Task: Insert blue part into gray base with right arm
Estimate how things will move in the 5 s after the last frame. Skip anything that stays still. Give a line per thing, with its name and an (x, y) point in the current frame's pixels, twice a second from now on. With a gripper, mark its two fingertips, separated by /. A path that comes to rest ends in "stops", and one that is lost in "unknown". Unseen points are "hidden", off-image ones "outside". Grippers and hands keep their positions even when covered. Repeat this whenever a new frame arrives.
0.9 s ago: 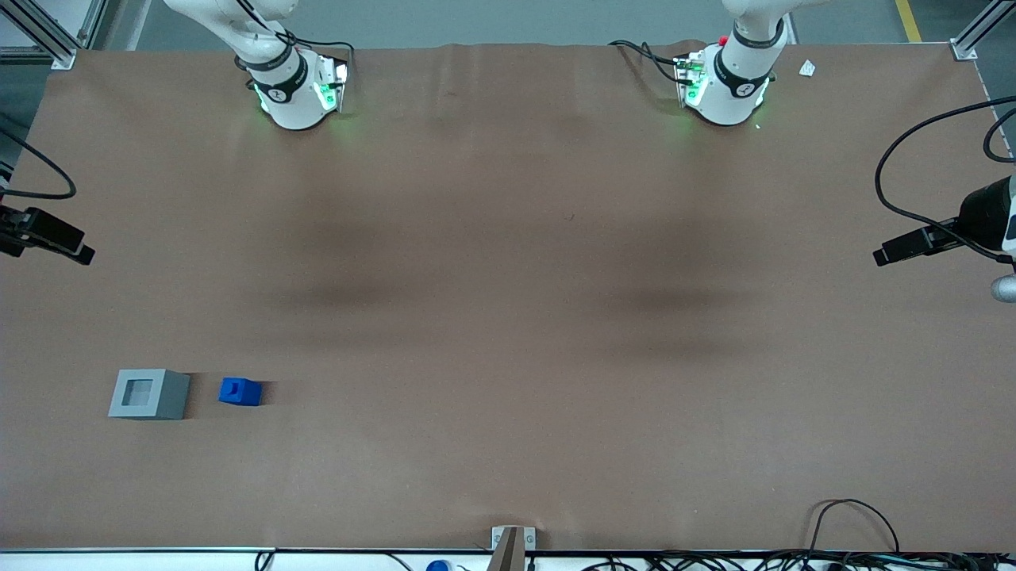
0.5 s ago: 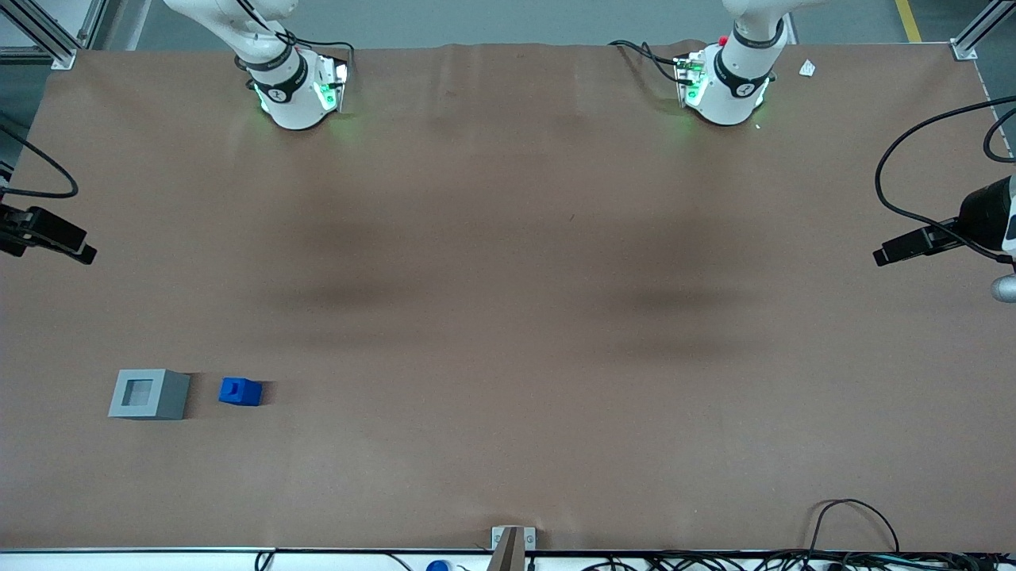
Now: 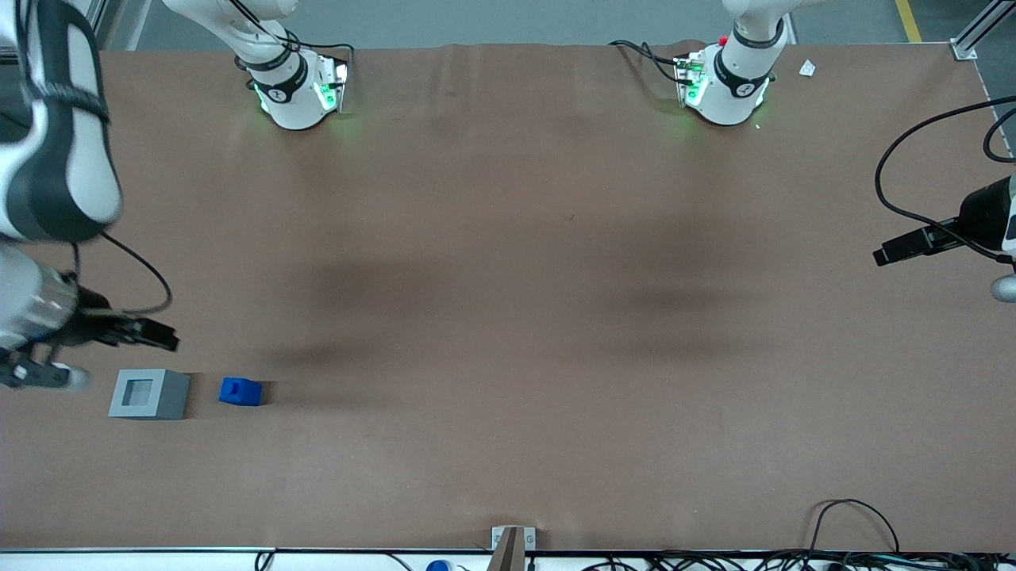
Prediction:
blue part: (240, 392) (240, 392) (240, 392) (240, 392) (240, 392) (223, 391) (185, 390) (136, 390) (123, 390) stops
gripper: (123, 341)/(175, 345) (191, 382)/(234, 388) (207, 400)/(250, 403) (212, 396)/(255, 398) (217, 393)/(250, 395) (228, 393)/(251, 394) (155, 391)/(181, 391) (104, 390)/(130, 390) stops

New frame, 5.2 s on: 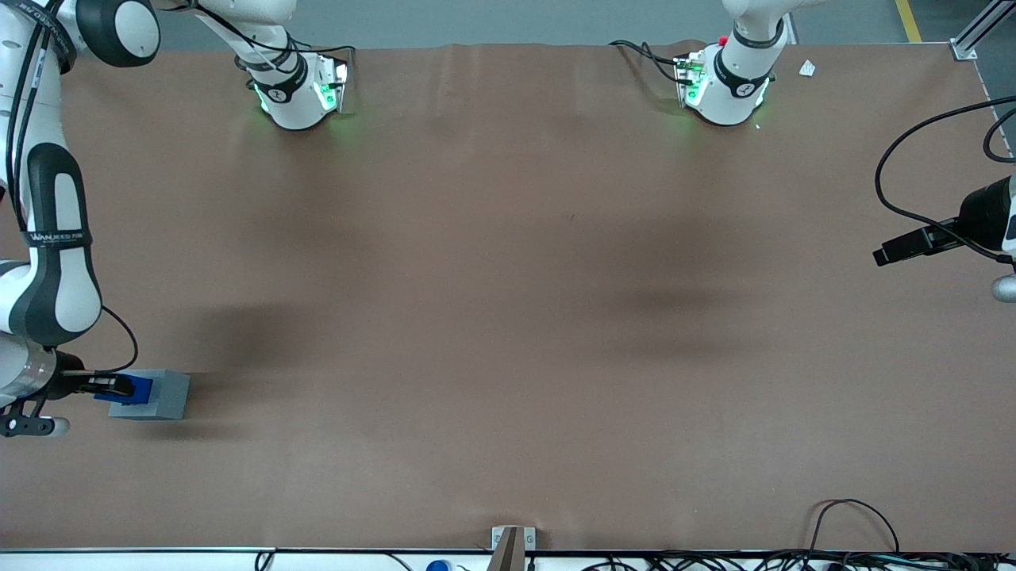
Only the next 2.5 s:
gripper: (109, 391)/(134, 391) (116, 387)/(140, 388) (116, 392)/(140, 392) (118, 396)/(145, 397) (91, 399)/(139, 398) (53, 337)/(112, 336)

